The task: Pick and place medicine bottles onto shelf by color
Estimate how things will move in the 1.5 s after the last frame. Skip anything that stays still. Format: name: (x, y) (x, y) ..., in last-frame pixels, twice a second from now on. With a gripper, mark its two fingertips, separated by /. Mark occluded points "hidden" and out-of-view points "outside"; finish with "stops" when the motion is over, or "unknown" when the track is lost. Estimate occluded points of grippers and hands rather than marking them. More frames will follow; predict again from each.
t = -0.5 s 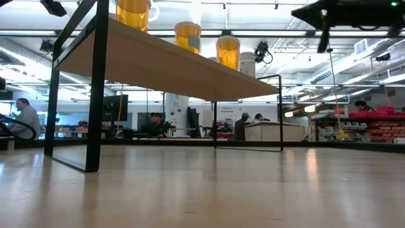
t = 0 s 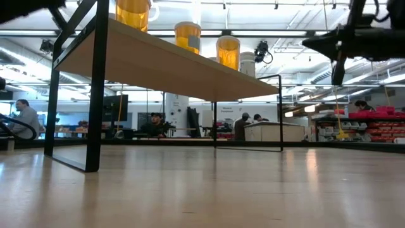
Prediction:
robot's left gripper: outside outside (108, 33)/(107, 33) (103, 45)/(103, 45)
robot's right gripper: (300, 44)/(300, 44) (300, 66)/(300, 66) (306, 81)/(306, 81) (309, 87)/(309, 87)

